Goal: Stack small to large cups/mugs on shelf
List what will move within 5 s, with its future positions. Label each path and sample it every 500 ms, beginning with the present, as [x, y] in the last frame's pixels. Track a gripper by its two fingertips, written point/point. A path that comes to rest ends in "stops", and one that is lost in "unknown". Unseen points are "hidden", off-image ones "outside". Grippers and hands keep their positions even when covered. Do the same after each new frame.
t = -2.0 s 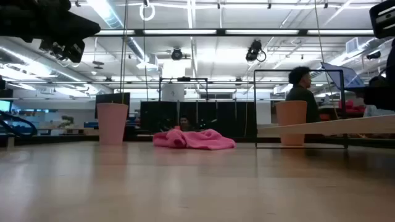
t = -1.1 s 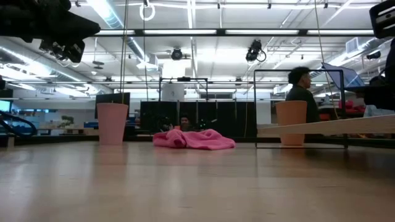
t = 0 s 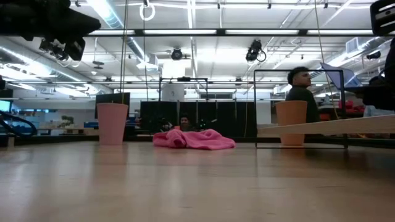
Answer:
robot's left gripper: [100, 24]/[99, 22] outside outside outside outside [103, 34]/[107, 31] [99, 81]/[104, 80] [100, 100]/[108, 98] [103, 109]/[111, 107] [104, 112]/[112, 111] [106, 115]/[114, 114]

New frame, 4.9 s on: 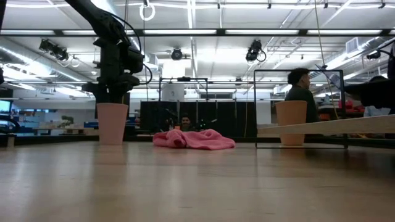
pink cup: [112, 123] [116, 123] [131, 113] [171, 57] [204, 15] [218, 43] [223, 91] [226, 110] [228, 113] [229, 115] [229, 118]
robot's left gripper: [106, 115]/[114, 113] [110, 114]/[112, 114] [118, 109]/[118, 109] [166, 52]/[166, 52] [188, 2]/[188, 2] [205, 40]/[205, 40] [213, 82]/[213, 82] [216, 99]/[216, 99] [217, 98]/[218, 97] [217, 97]/[219, 96] [215, 98]/[221, 95]
robot's right gripper: outside outside outside outside outside outside outside [330, 1]/[330, 5] [329, 5]/[330, 9] stops

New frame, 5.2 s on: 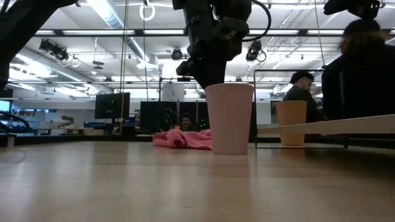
robot's left gripper: [213, 96]/[220, 92] [194, 60]/[200, 54] [154, 32]/[158, 30] [122, 46]/[126, 45] [101, 60]/[105, 60] [96, 74]/[99, 74] [99, 74]/[103, 74] [105, 73]/[108, 73] [106, 74]/[110, 74] stops
robot's right gripper: [330, 4]/[330, 8] [311, 6]/[312, 10] [276, 7]/[277, 11] [244, 41]/[245, 45] [222, 19]/[222, 23] [225, 10]/[226, 16] [230, 58]/[232, 62] [228, 81]/[230, 83] [225, 90]/[227, 92] [231, 94]/[232, 95] [240, 103]/[241, 105]

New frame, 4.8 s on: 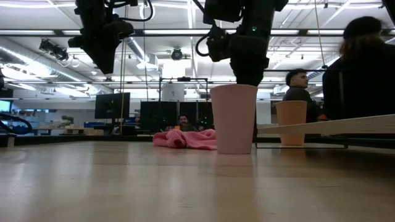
pink cup: [234, 118] [238, 118] [244, 88] [261, 28] [331, 19] [334, 71] [325, 89] [324, 90] [323, 92] stops
robot's left gripper: [108, 74]/[111, 73] [109, 74]/[112, 73] [115, 73]/[118, 72] [115, 73]/[118, 72] [119, 72]/[120, 71] [121, 71]/[123, 71] [121, 71]/[123, 71] [120, 72]/[123, 71] [120, 72]/[123, 71] [120, 72]/[123, 71] [123, 71]/[126, 70]
robot's right gripper: [241, 104]/[242, 105] [240, 103]/[240, 103] [243, 82]/[243, 83] [257, 16]/[257, 16] [335, 16]/[335, 16] [334, 61]/[334, 61] [327, 76]/[327, 76] [322, 82]/[322, 82] [323, 81]/[324, 82] [322, 59]/[323, 61] [299, 20]/[301, 22]

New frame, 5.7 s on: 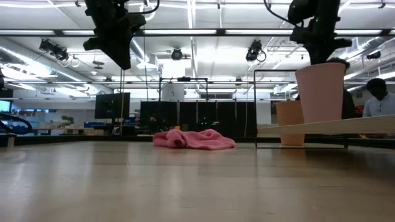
orange cup: [292, 123] [292, 123] [292, 123] [292, 123] [294, 122] [294, 122] [293, 123] [289, 116] [283, 106] hidden hidden
robot's right gripper: [319, 67]/[322, 67] [300, 82]/[304, 83] [302, 92]/[308, 93] [305, 98]/[311, 98] [307, 102]/[313, 102] [310, 106]/[316, 106] [309, 107]/[312, 107] [308, 106]/[309, 106] [292, 72]/[292, 72] [283, 18]/[283, 19] outside

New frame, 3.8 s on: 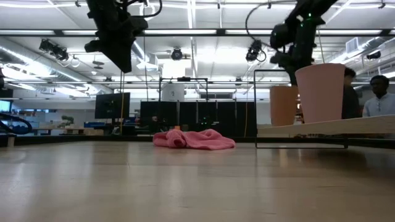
orange cup: [283, 106] hidden hidden hidden [367, 1] [379, 27] [382, 40] [383, 47] [382, 51] [386, 61] [382, 61]
robot's right gripper: [298, 90]/[299, 90] [288, 42]/[288, 42] outside outside outside outside [392, 17]/[392, 17] [394, 19]/[394, 19] [392, 22]/[392, 23] outside [392, 33]/[390, 36]

